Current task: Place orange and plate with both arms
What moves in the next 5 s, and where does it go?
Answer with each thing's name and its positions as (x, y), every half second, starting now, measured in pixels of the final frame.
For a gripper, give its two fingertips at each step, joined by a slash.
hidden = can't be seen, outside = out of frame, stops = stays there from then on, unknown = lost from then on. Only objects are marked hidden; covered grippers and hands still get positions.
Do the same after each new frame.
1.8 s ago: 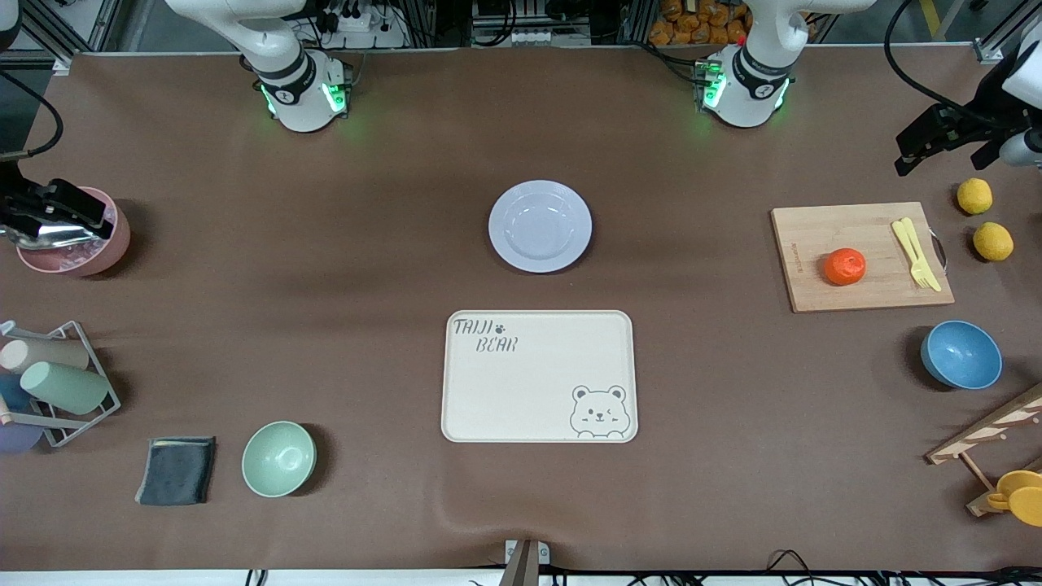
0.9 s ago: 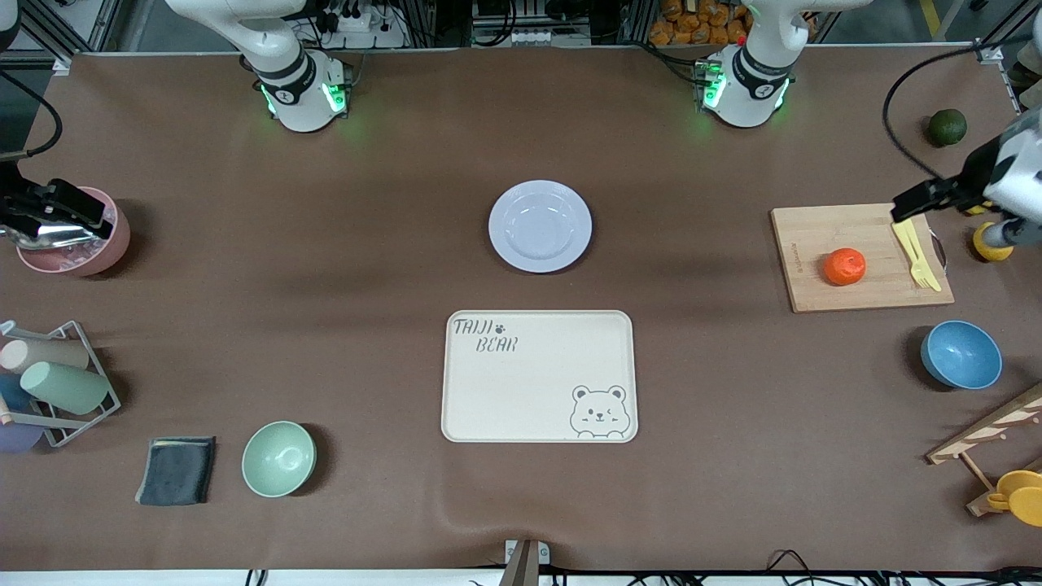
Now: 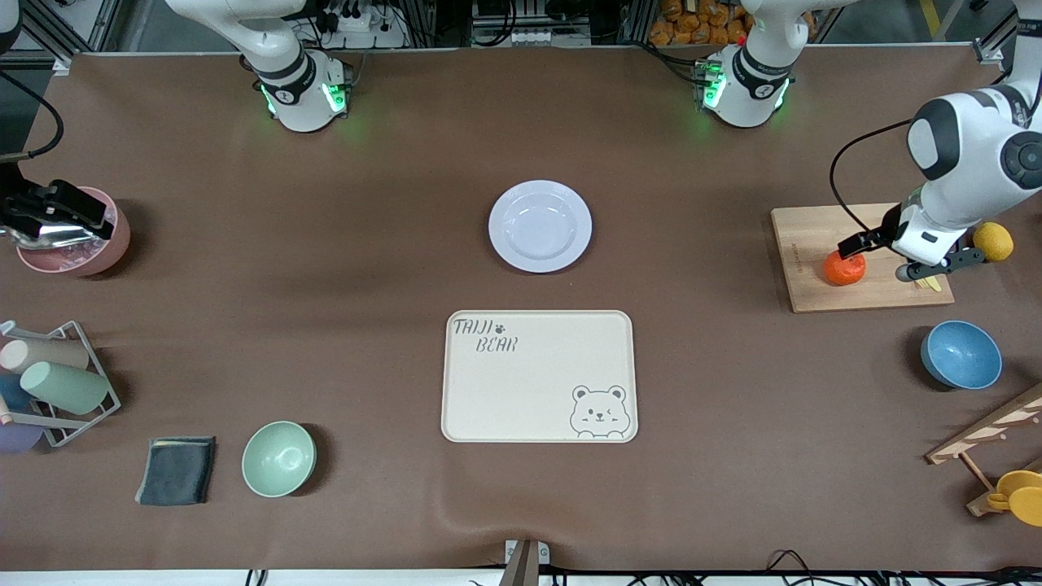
orange fruit: (843, 267) (843, 267) (843, 267) (841, 268) (833, 288) (790, 308) hidden hidden hidden (549, 213) hidden
robot's left gripper: (844, 255)/(887, 244) (835, 265)/(876, 255) (827, 270)/(867, 260) (821, 272)/(856, 263) (822, 286)/(854, 283) (780, 311)/(816, 312) (663, 300)/(699, 298) (562, 262)/(594, 253) (529, 226)/(556, 214) (521, 230)/(555, 215) (558, 245)/(597, 219)
robot's right gripper: (42, 231)/(108, 233) (46, 233)/(112, 235) (47, 234)/(113, 236) (48, 235)/(113, 236) (59, 236)/(125, 235) (103, 236)/(169, 231) (208, 289)/(265, 277) (301, 342)/(348, 330) (353, 311)/(393, 302) (380, 293)/(418, 282) (416, 255)/(452, 247)

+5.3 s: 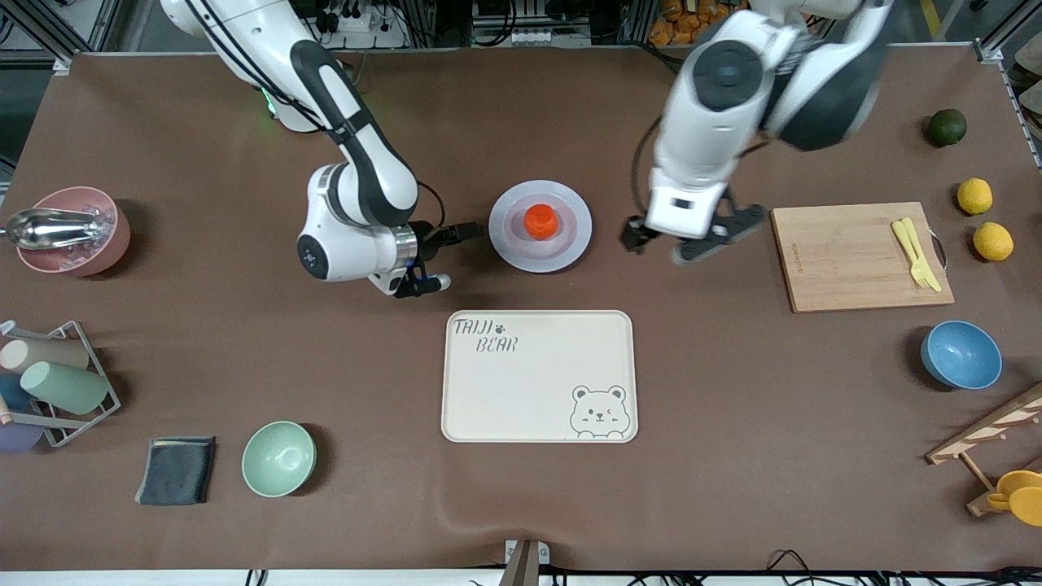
orange fruit: (541, 221) (541, 221) (542, 221) (546, 220) (558, 222) (553, 276) (542, 346) (541, 377) (540, 381) stops
white round plate: (541, 226) (541, 226) (542, 226) (545, 225) (558, 228) (551, 285) (537, 356) (534, 389) stops
robot's left gripper: (636, 248)/(683, 223) (781, 240)/(841, 227) (893, 220)/(961, 213) (908, 203)/(978, 195) (897, 212)/(967, 207) (899, 228)/(969, 224) (902, 228)/(972, 223) (895, 229)/(963, 225) stops
robot's right gripper: (448, 239)/(480, 230) (474, 226)/(501, 215) (493, 219)/(516, 208) (512, 217)/(519, 214) (528, 219)/(530, 217) (528, 270)/(530, 268) (510, 344)/(512, 345) (511, 360)/(514, 362) (482, 371)/(504, 373) (421, 386)/(454, 380) (308, 364)/(349, 349)

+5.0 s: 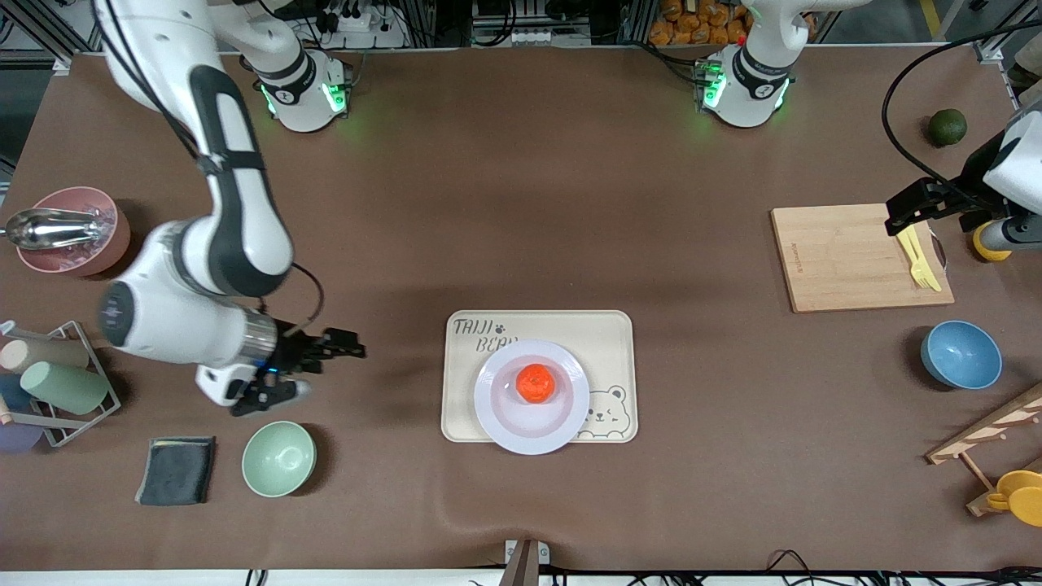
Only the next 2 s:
robot's right gripper: (320, 367)/(360, 352) (198, 322)/(249, 302) (118, 268)/(179, 256) (71, 208)/(137, 211) (61, 189)/(127, 194)

